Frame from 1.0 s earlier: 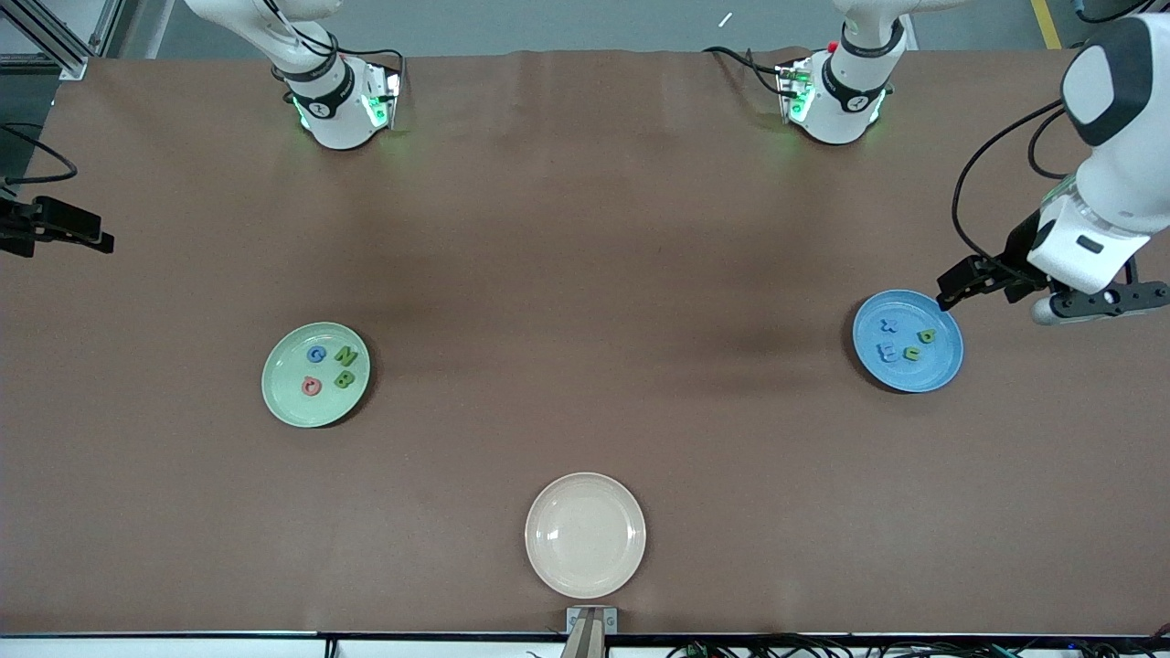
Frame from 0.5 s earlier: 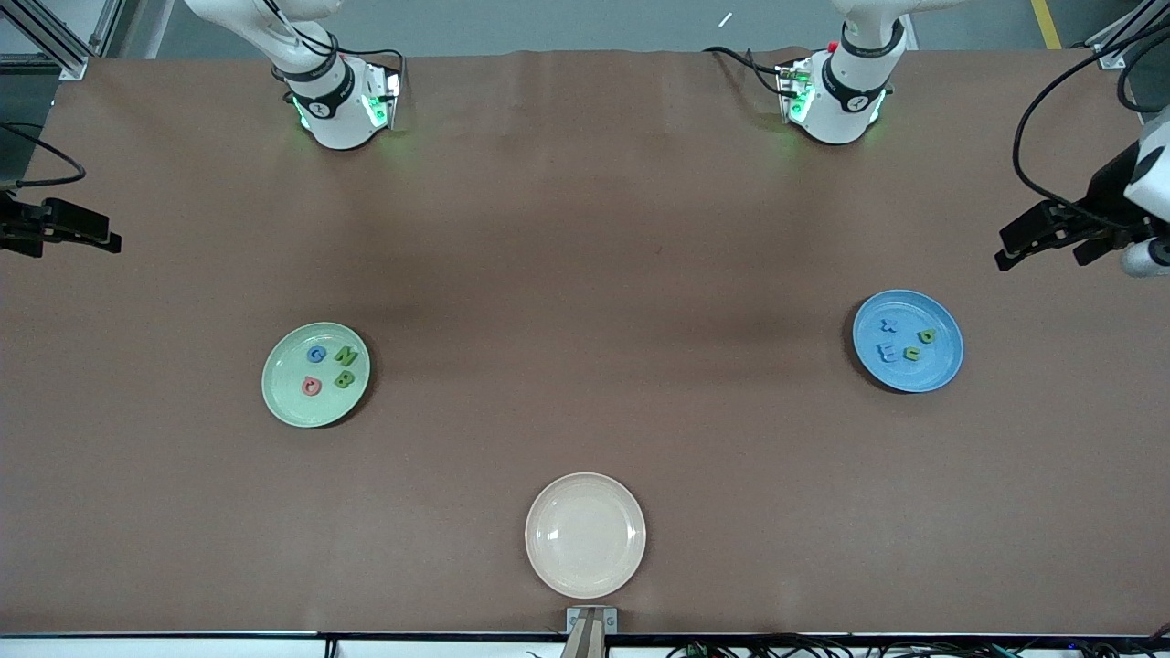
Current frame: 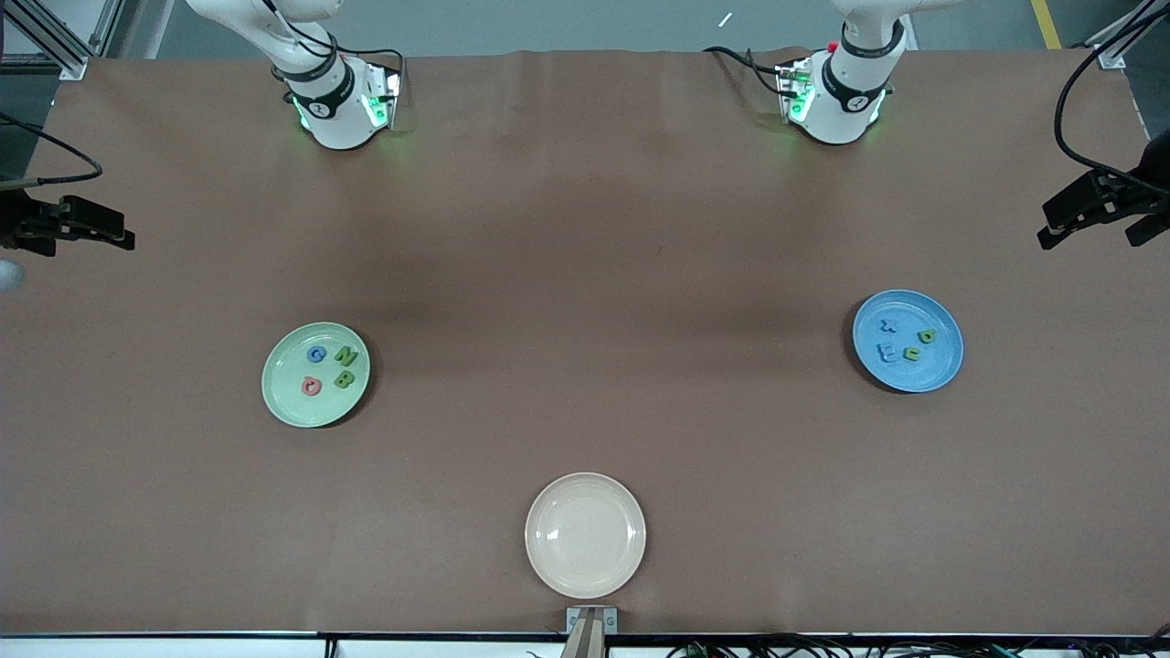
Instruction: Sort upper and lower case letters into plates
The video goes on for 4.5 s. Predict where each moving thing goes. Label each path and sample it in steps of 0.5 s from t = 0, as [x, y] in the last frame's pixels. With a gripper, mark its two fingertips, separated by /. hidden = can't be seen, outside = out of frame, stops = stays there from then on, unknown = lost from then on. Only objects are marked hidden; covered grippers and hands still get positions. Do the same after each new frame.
robot's left gripper: [1043, 244]/[1125, 241] [1039, 245]/[1120, 242] [1032, 250]/[1112, 249] [1034, 256]/[1115, 255] [1032, 260]/[1113, 259] [1033, 260]/[1113, 259] [1030, 260]/[1111, 260] stops
robot's right gripper: [59, 249]/[131, 242] [53, 242]/[125, 236] [41, 213]/[113, 207] [61, 206]/[129, 199] [45, 205]/[118, 200] [43, 212]/[117, 208] [70, 213]/[142, 209] [68, 213]/[139, 210] [68, 213]/[139, 210] [57, 222]/[129, 219]

